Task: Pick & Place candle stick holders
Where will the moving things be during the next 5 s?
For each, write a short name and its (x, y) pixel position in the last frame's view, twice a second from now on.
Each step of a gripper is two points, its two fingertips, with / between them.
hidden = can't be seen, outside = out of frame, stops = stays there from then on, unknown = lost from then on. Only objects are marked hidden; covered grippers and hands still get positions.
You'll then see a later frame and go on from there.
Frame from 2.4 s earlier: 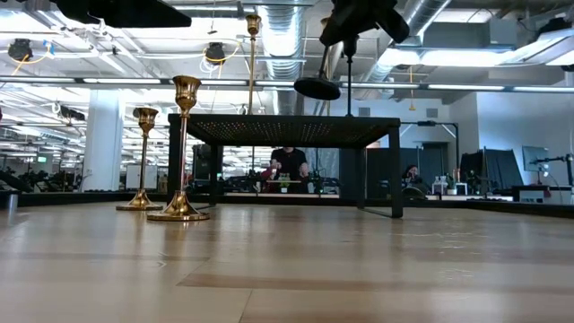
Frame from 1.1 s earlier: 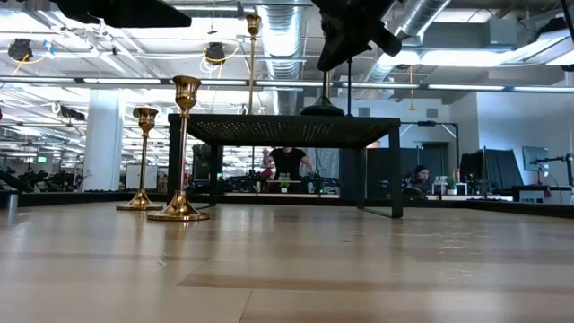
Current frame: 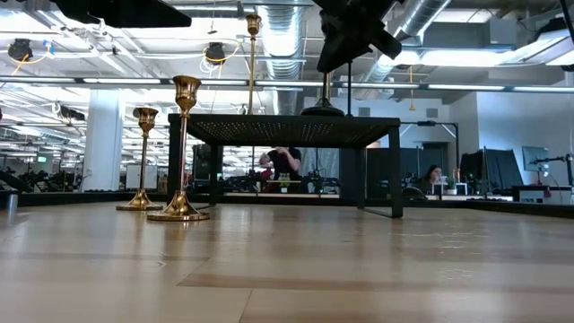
robot's right gripper: (322, 71)/(324, 72) (324, 73)/(329, 75) (326, 68)/(331, 71) (363, 40)/(363, 40) (384, 37)/(384, 37) (366, 54)/(366, 54) (364, 68)/(364, 68) (374, 16)/(374, 16) (383, 26)/(383, 26) (412, 28)/(412, 28) (427, 39)/(427, 39)

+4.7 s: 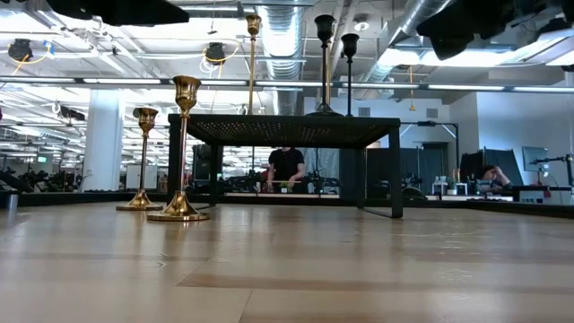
robot's left gripper: (187, 17)/(187, 17) (187, 17)/(187, 17) (187, 17)/(187, 17) (187, 17)/(187, 17) (187, 18)/(186, 18) (186, 36)/(186, 36) (167, 75)/(167, 75) (164, 63)/(164, 63) (165, 23)/(165, 23) (181, 62)/(181, 62) (169, 90)/(169, 90)
robot's right gripper: (419, 32)/(419, 32) (430, 37)/(430, 37) (429, 37)/(429, 37) (430, 54)/(430, 54) (439, 47)/(439, 47) (439, 45)/(439, 45) (438, 45)/(438, 45) (438, 45)/(438, 45) (433, 42)/(433, 42) (433, 42)/(433, 42) (434, 48)/(434, 48)

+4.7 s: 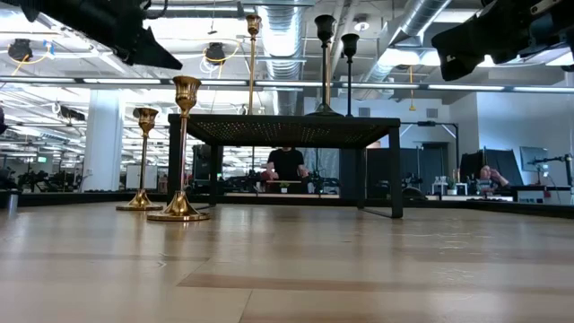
robot's left gripper: (182, 68)/(182, 68) (159, 99)/(159, 99) (156, 88)/(156, 88) (145, 74)/(145, 74) (144, 73)/(143, 73) (155, 63)/(155, 62) (153, 25)/(153, 25) (112, 77)/(112, 76) (122, 108)/(122, 108) (125, 120)/(124, 117) (134, 141)/(133, 136)

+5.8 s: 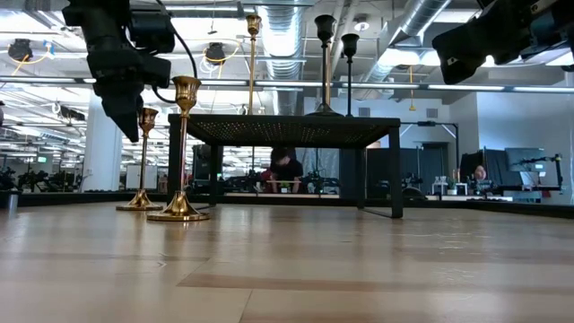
short gold candlestick holder: (143, 160) (143, 160) (143, 160) (143, 160) (143, 160) (143, 160) (143, 160) (143, 160) (143, 160) (139, 150) (133, 134)
robot's left gripper: (133, 142)/(131, 137) (133, 130)/(131, 124) (154, 90)/(155, 82) (167, 88)/(171, 81) (148, 105)/(150, 100) (146, 103)/(148, 98) (140, 112)/(143, 107) (146, 116)/(149, 112) (149, 114)/(151, 112) (149, 114)/(151, 112) (134, 132)/(136, 129)

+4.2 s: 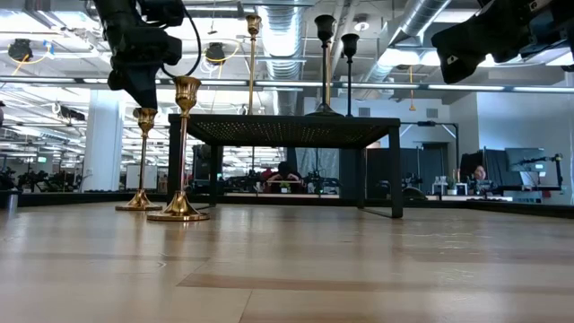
short gold candlestick holder: (143, 160) (137, 143) (131, 127) (142, 93) (175, 38) (195, 54) (203, 62) (211, 70) (215, 75) stops
robot's left gripper: (150, 114)/(151, 112) (144, 121)/(146, 118) (139, 124)/(140, 122) (131, 66)/(131, 66) outside (188, 29)/(189, 28) (204, 33)/(205, 32) (204, 38)/(205, 37) (206, 47)/(207, 46) (205, 46)/(206, 45) (206, 51)/(209, 48)
robot's right gripper: (433, 41)/(433, 41) (433, 41)/(433, 41) (433, 41)/(433, 41) (432, 40)/(432, 40) (431, 29)/(431, 29) stops

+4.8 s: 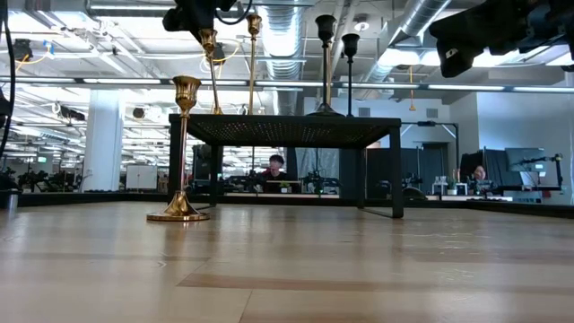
robot's left gripper: (205, 49)/(207, 47) (207, 49)/(210, 46) (209, 44)/(210, 42) (210, 43)/(210, 42) (208, 51)/(211, 48) (209, 52)/(214, 47) (211, 50)/(216, 45) (215, 40)/(219, 34) (214, 10)/(218, 3) outside outside

